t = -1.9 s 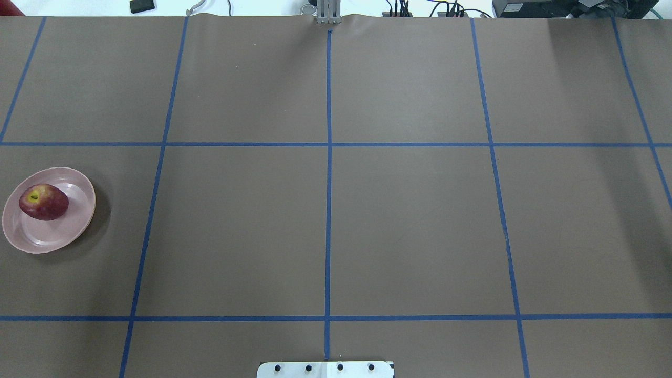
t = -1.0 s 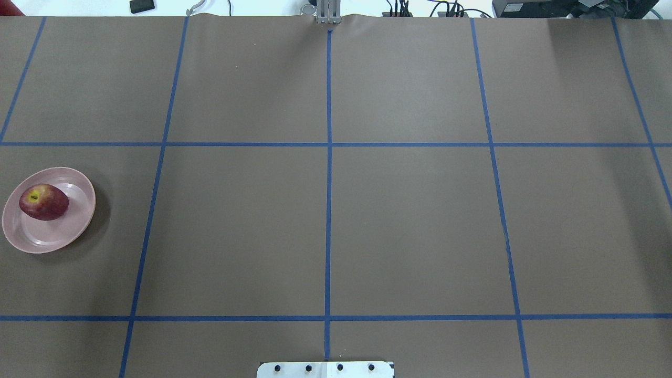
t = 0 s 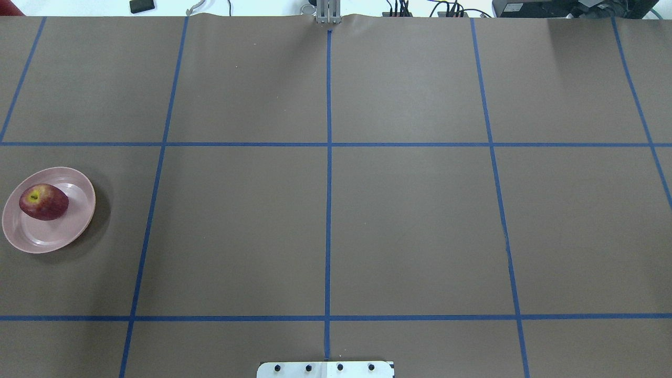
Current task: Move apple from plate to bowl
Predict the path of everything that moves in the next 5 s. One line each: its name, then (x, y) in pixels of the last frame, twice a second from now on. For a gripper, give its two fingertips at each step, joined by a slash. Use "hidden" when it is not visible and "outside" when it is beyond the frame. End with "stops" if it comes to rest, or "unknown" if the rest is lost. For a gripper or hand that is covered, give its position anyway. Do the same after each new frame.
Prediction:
small pink bowl: hidden hidden hidden hidden hidden (611, 106) (460, 106) (349, 143) (322, 166) (323, 171) (324, 175)
robot's right gripper: outside outside outside outside outside (625, 110)/(626, 110) (480, 116)/(481, 117) (365, 157)/(366, 158) (345, 181)/(347, 181) (346, 187)/(349, 189) (339, 163)/(367, 175)

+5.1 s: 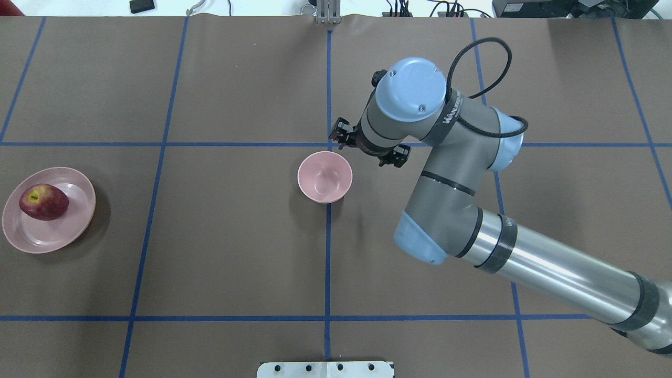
red apple: (44, 202) (44, 202) (44, 202) (44, 202) (44, 202) (44, 202) (50, 200) (78, 188) (133, 161) (238, 161) (327, 161)
robot's left gripper: outside outside outside outside/(13, 173) (15, 184)/(48, 196) (28, 200)/(59, 212) (47, 206)/(76, 216) (67, 195)/(91, 203) (128, 167)/(157, 170) (230, 168)/(264, 168) (314, 169)/(347, 166)
robot's right gripper: (344, 148)/(378, 163) (424, 94)/(465, 102) (563, 77)/(605, 72) outside outside outside outside outside outside outside outside

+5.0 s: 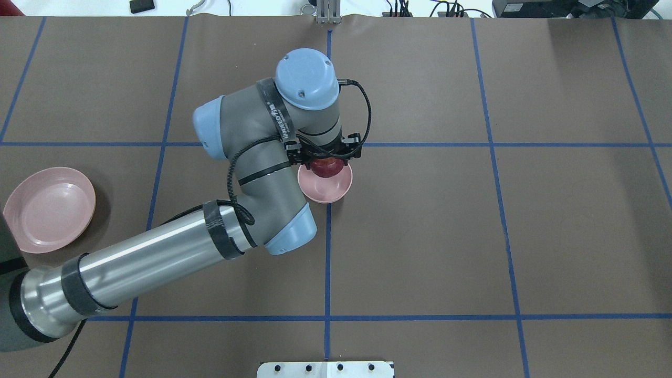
red apple: (327, 161) (336, 168) (319, 172) stops
robot's left gripper: (313, 169)/(346, 165) (325, 176)/(356, 173) (305, 180)/(338, 178) (302, 183)/(335, 182) (302, 182)/(341, 180) (269, 166)/(309, 167) (146, 131)/(187, 141) outside/(31, 135) outside outside outside

